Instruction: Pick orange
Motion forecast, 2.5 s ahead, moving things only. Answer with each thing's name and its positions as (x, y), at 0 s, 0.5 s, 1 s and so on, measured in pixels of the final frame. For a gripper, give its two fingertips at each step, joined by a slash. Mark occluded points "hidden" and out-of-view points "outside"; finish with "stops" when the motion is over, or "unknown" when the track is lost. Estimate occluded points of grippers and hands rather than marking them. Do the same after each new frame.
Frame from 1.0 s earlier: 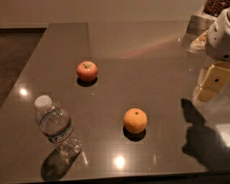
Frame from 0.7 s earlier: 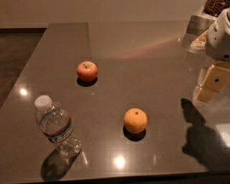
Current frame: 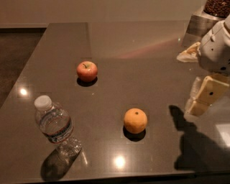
robot gripper: (178, 58)/(189, 118) (159, 71)/(171, 134) (140, 86)/(151, 150) (134, 93)/(143, 155) (130, 96)/(138, 157) (128, 107)/(132, 143)

